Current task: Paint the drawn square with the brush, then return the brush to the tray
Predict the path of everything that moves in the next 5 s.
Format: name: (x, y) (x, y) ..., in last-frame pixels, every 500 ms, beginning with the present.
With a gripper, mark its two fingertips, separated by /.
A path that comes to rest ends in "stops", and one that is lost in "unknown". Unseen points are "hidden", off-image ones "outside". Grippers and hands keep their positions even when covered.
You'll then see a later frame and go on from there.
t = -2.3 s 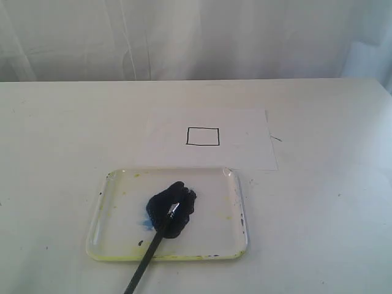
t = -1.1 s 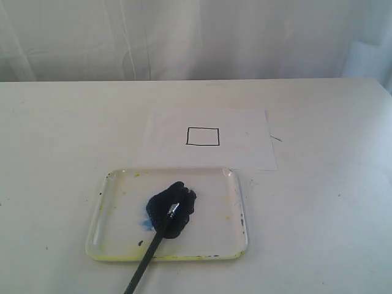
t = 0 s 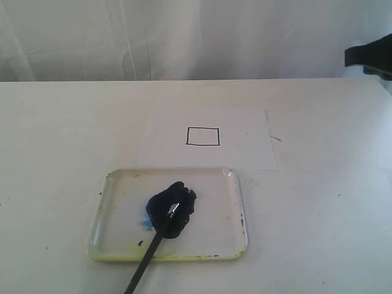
robot's left gripper: outside outside outside outside outside outside outside (8, 200)/(41, 195) (19, 217)/(54, 216) (33, 218)/(70, 226) (64, 239)/(100, 247)
robot's right gripper: outside (318, 73)/(351, 71) (283, 73)/(310, 70) (261, 96)/(284, 89) (260, 104)/(283, 98) stops

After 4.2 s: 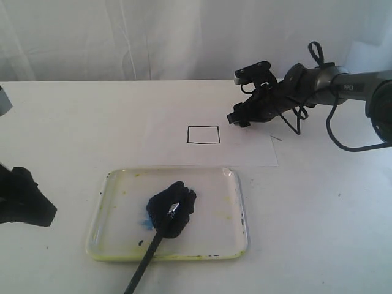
black paintbrush: (154, 246) (154, 246) (154, 246) (154, 246) (154, 246) (154, 246) (153, 245) (151, 245) (149, 244) (132, 241) (112, 178)
robot's left gripper: (11, 213)/(49, 215) (43, 223)/(85, 234) (68, 263)/(104, 271) (78, 287)/outside (93, 293)/outside outside outside outside outside (88, 281)/(99, 288) (83, 189)/(91, 198)

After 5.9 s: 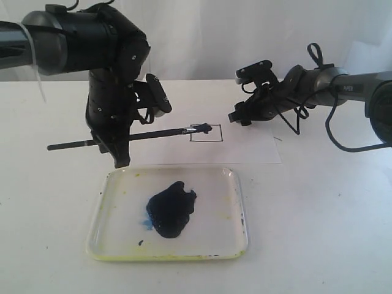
black paintbrush: (131, 137) (133, 130) (135, 130) (143, 129) (151, 127) (153, 119) (156, 113) (153, 113) (154, 119) (155, 123) (155, 127)
robot's left gripper: (103, 140)/(106, 148) (105, 132)/(108, 140) (107, 131)/(110, 139) (119, 122)/(121, 130) (125, 122)/(125, 130) (126, 113)/(127, 121) (127, 108)/(128, 116) (126, 110)/(127, 117) (129, 117)/(130, 124) (129, 120)/(130, 128) (130, 123)/(130, 131)

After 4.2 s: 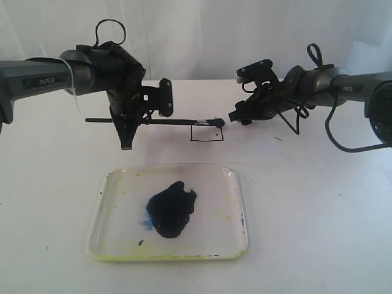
black paintbrush: (156, 121) (155, 125) (154, 128) (153, 130) (152, 130) (151, 130) (149, 130) (148, 129) (148, 128) (148, 127) (148, 120)
white paper with drawn square: (211, 135) (211, 136) (211, 136) (210, 136) (209, 139) (208, 141) (206, 141) (206, 141) (207, 141) stops
robot's left gripper: (130, 119)/(130, 126) (129, 120)/(129, 127) (127, 126)/(127, 133) (127, 126)/(126, 133) (121, 123)/(120, 130) (122, 122)/(121, 129) (121, 121)/(120, 128) (120, 121)/(119, 128) (117, 119)/(115, 126) (118, 118)/(117, 126) (119, 111)/(118, 119)
robot's right gripper: (263, 103)/(286, 98) (263, 103)/(286, 97) (263, 102)/(286, 97) (263, 101)/(287, 96) (263, 101)/(287, 96) (262, 104)/(285, 99) (258, 108)/(281, 105) stops

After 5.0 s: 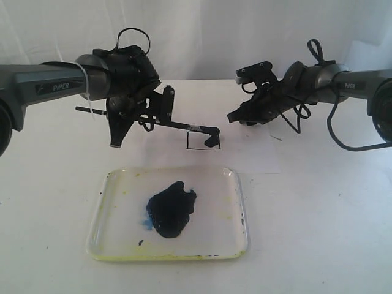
black paintbrush: (148, 120) (148, 118) (148, 118) (147, 119) (151, 121) (153, 122) (151, 123) (145, 124) (138, 124) (129, 123) (123, 119)
robot's left gripper: (119, 111)/(118, 119) (118, 110)/(117, 117) (119, 111)/(119, 119) (118, 109)/(118, 117) (122, 113)/(121, 121) (127, 117)/(126, 124) (124, 117)/(124, 125) (119, 118)/(118, 126) (112, 116)/(111, 123) (102, 113)/(100, 121) (96, 109)/(95, 117)

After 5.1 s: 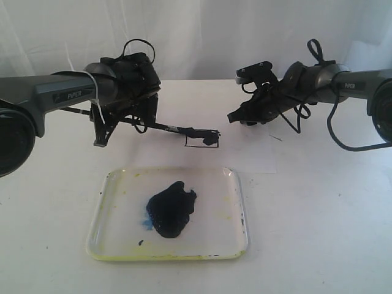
black paintbrush: (123, 119) (135, 121) (146, 122) (151, 125) (148, 128) (146, 131) (142, 130) (139, 129) (134, 128) (127, 125) (123, 120)
robot's left gripper: (96, 109)/(95, 117) (98, 105)/(98, 113) (107, 115)/(107, 123) (115, 118)/(115, 126) (116, 119)/(115, 127) (117, 123)/(116, 131) (116, 122)/(115, 130) (110, 121)/(109, 129) (105, 117)/(104, 125) (99, 113)/(97, 121) (92, 109)/(91, 117)

